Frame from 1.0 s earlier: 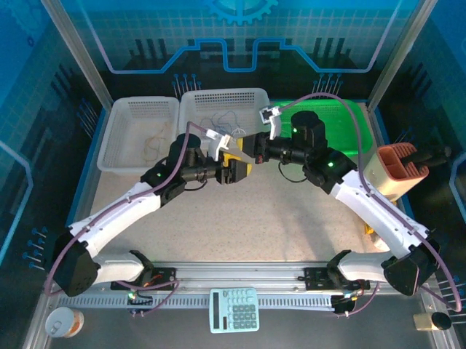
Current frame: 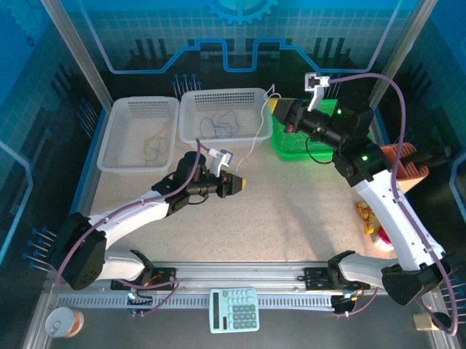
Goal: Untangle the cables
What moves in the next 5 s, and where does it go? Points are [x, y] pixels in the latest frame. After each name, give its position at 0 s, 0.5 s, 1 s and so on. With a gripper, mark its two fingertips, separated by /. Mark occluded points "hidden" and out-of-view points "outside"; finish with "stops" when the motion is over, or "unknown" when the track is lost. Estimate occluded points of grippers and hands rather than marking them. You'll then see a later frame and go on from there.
white cable: [260, 127] [269, 125] [307, 116] [272, 113] [283, 118] [294, 123] [305, 127] [307, 130] [309, 132] stops
robot's left gripper: [242, 180]/[246, 182] [240, 185]/[244, 187] [240, 190]/[243, 191] [235, 186]/[243, 188] [217, 167]/[232, 171] [214, 166]/[230, 170] [210, 164]/[227, 169] [205, 163]/[224, 169] [178, 154]/[203, 157] [133, 157]/[164, 156] [140, 174]/[166, 171]
robot's right gripper: [270, 101]/[271, 101] [289, 90]/[289, 90] [300, 79]/[300, 79] [300, 76]/[301, 76] [301, 73]/[302, 74] [305, 76]/[305, 77] [311, 86]/[312, 87] [300, 100]/[324, 109] [305, 119]/[330, 127] [308, 152]/[335, 154] [308, 169]/[334, 169]

